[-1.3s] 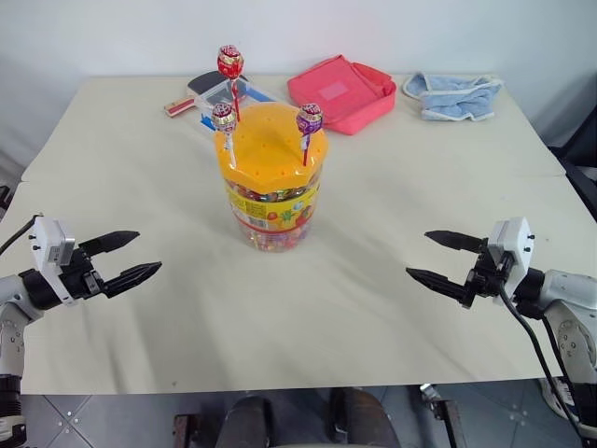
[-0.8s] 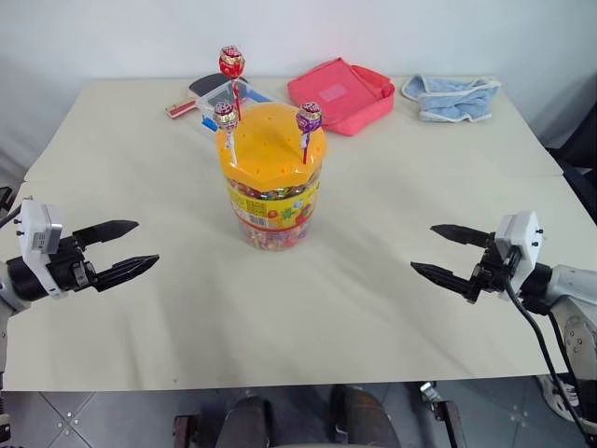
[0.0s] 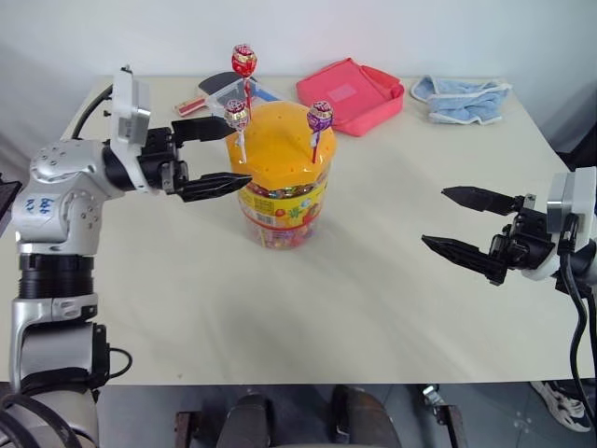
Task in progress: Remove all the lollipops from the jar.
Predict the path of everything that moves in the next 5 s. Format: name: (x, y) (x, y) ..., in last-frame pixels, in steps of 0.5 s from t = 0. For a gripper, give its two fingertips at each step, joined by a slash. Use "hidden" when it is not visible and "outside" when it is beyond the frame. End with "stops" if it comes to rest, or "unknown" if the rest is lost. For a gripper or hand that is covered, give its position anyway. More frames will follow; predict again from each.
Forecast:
white-wrapped lollipop: (239, 125) (237, 115) (185, 102) (126, 191) (111, 257) (114, 262) hidden hidden hidden hidden (102, 271)
red lollipop: (245, 73) (239, 72) (233, 74) (237, 73) (243, 71) (245, 70) (241, 69) (238, 70) (232, 54) (176, 90) (109, 185)
purple lollipop: (319, 124) (318, 122) (310, 122) (311, 123) (316, 122) (318, 121) (315, 119) (312, 119) (310, 119) (305, 118) (301, 117)
left gripper: (237, 127)/(253, 177) (258, 126)/(263, 145) (205, 120)/(209, 125) (139, 202)/(142, 205) (121, 228)/(133, 235) (124, 174)/(151, 191) (187, 100)/(213, 132) (242, 64)/(259, 101) (259, 56)/(266, 73) (204, 100)/(208, 105) (130, 194)/(134, 197)
right gripper: (441, 191)/(421, 237) (453, 180)/(430, 231) (451, 167)/(431, 223) (422, 181)/(413, 237) (410, 188)/(405, 243) (417, 180)/(409, 235) (435, 159)/(421, 217) (453, 149)/(432, 209) (460, 149)/(435, 209) (450, 151)/(432, 212) (428, 163)/(422, 225)

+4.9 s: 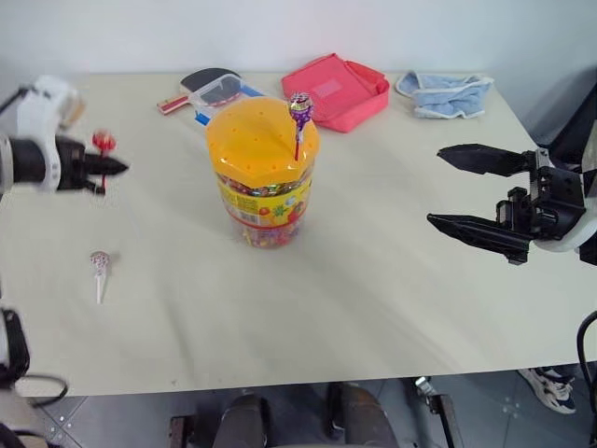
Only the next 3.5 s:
white-wrapped lollipop: (100, 272) (109, 270) (107, 269) (101, 271) (93, 276) (90, 278) stops
red lollipop: (104, 154) (121, 269) (127, 277) (128, 276) (120, 280) (117, 282) stops
purple lollipop: (299, 118) (305, 117) (305, 117) (300, 117) (291, 117) (285, 118) (309, 52) (389, 118)
left gripper: (125, 165)/(129, 168) (139, 275)/(142, 279) (117, 268)/(137, 277) (118, 210)/(144, 232) (141, 152)/(148, 196) (137, 167)/(135, 223) (139, 164)/(139, 223) (134, 169)/(138, 222)
right gripper: (437, 154)/(426, 217) (405, 178)/(409, 238) (407, 171)/(409, 229) (393, 149)/(389, 205) (335, 122)/(323, 174) (275, 124)/(266, 156) (288, 50)/(287, 56) (374, 116)/(371, 118)

